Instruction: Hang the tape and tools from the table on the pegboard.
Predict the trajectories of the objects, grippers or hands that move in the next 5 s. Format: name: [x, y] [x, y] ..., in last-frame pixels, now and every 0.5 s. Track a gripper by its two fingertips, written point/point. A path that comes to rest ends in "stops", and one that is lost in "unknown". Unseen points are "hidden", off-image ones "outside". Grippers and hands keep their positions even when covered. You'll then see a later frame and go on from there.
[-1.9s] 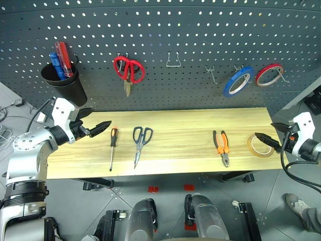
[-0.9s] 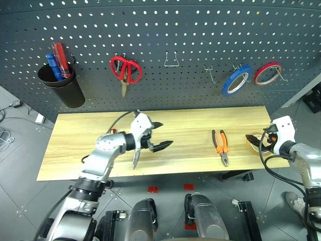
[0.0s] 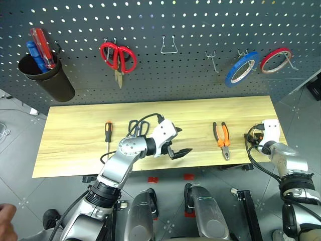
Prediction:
yellow tape roll: [262, 136] [249, 129] [226, 79] [205, 66] [203, 64] [204, 65] [203, 65] [203, 64] [202, 64] [204, 66] [206, 66]
orange-handled pliers: [223, 141] [222, 139] [218, 138] [218, 138] [219, 138] [220, 138] [220, 138] [219, 138] [210, 131] [171, 44] [159, 10]
black and orange screwdriver: [108, 142] [106, 143] [102, 145] [101, 145] [102, 144] [103, 144] [103, 144] [103, 144] [102, 144] [105, 142] [106, 142]
left gripper: [183, 130]/[193, 149] [175, 109]/[189, 127] [166, 93]/[184, 110] [159, 92]/[178, 106] [156, 91]/[176, 106] [160, 114]/[174, 130] [164, 129]/[174, 147] [165, 130]/[175, 147] [158, 111]/[173, 127] [140, 93]/[162, 105] [134, 89]/[158, 100]
right gripper: [244, 136]/[259, 133] [233, 133]/[242, 130] [208, 93]/[217, 88] [190, 80]/[198, 75] [186, 85]/[200, 75] [206, 114]/[224, 106] [217, 133]/[234, 129] [214, 138]/[226, 136] [203, 135]/[214, 128] [157, 49]/[177, 30] [136, 8]/[163, 0]

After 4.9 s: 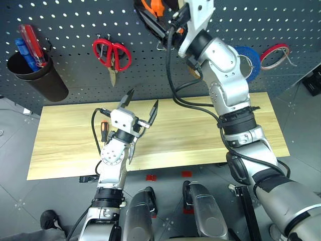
yellow tape roll: [204, 66] [214, 65] [218, 65] [218, 65] [216, 65] [218, 66] [222, 68] stops
orange-handled pliers: [159, 9] [162, 13] [168, 14] [171, 23] [178, 30] [185, 31] [190, 31] [189, 31] [189, 31] [190, 31] [191, 31]
blue-handled scissors: [133, 140] [138, 137] [139, 136] [139, 136] [139, 136] [141, 135] [142, 135] [142, 135] [138, 128] [139, 127] [142, 128]
black and orange screwdriver: [105, 142] [108, 141] [110, 140] [110, 140] [110, 140] [111, 139] [114, 137] stops
left gripper: [134, 88]/[159, 99] [133, 89]/[157, 100] [132, 90]/[156, 100] [132, 89]/[156, 100] [123, 96]/[145, 103] [118, 114]/[139, 120] [119, 138]/[141, 144] [131, 137]/[145, 140] [132, 133]/[137, 134] [132, 132]/[139, 134] [132, 132]/[144, 136]
right gripper: [135, 8]/[163, 0] [140, 10]/[165, 0] [149, 11]/[172, 1] [155, 22]/[179, 11] [169, 53]/[192, 38] [173, 98]/[192, 82] [167, 148]/[178, 131] [168, 148]/[179, 131] [167, 139]/[179, 121] [167, 130]/[179, 111] [168, 121]/[181, 101]

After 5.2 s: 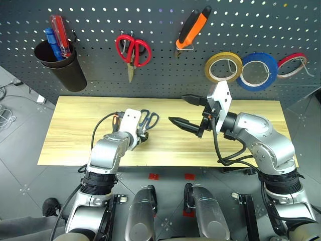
orange-handled pliers: [192, 31] [194, 31] [195, 31] [192, 31] [197, 32] [199, 33] [199, 33] [198, 34] stops
blue-handled scissors: [143, 128] [145, 128] [144, 127] [138, 127] [137, 117] [139, 94] [137, 75] [137, 69] [138, 65] stops
left gripper: [132, 132]/[146, 137] [135, 132]/[150, 135] [140, 132]/[144, 133] [133, 132]/[136, 133] [131, 124]/[136, 126] [130, 102]/[137, 105] [129, 86]/[138, 90] [130, 80]/[138, 83] [124, 93]/[136, 95] [104, 136]/[126, 138] [110, 127]/[131, 129]
right gripper: [168, 117]/[181, 96] [169, 118]/[181, 97] [170, 119]/[182, 99] [170, 119]/[183, 99] [171, 117]/[184, 97] [176, 115]/[187, 94] [173, 92]/[185, 67] [168, 89]/[181, 61] [167, 93]/[180, 65] [169, 101]/[181, 75] [164, 106]/[175, 80]

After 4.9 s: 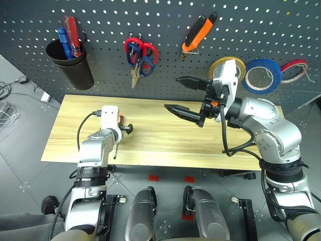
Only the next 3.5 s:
yellow tape roll: [227, 72] [228, 72] [228, 74] [225, 79] stops
orange-handled pliers: [198, 35] [200, 36] [200, 38] [198, 44] [198, 47] stops
blue-handled scissors: [138, 65] [143, 64] [145, 67] [146, 71] stops
black and orange screwdriver: [118, 135] [119, 135] [123, 136] [102, 84] [84, 37] [73, 23] [81, 41] [89, 60]
left gripper: [109, 127]/[131, 128] [111, 129]/[129, 131] [119, 131]/[124, 132] [100, 82]/[106, 83] [80, 29]/[89, 30] [66, 9]/[81, 9] [71, 27]/[99, 28] [75, 46]/[116, 48]
right gripper: [164, 105]/[176, 79] [163, 108]/[175, 82] [165, 109]/[176, 84] [170, 119]/[180, 94] [172, 121]/[181, 96] [172, 118]/[181, 93] [176, 113]/[186, 89] [180, 108]/[191, 86]

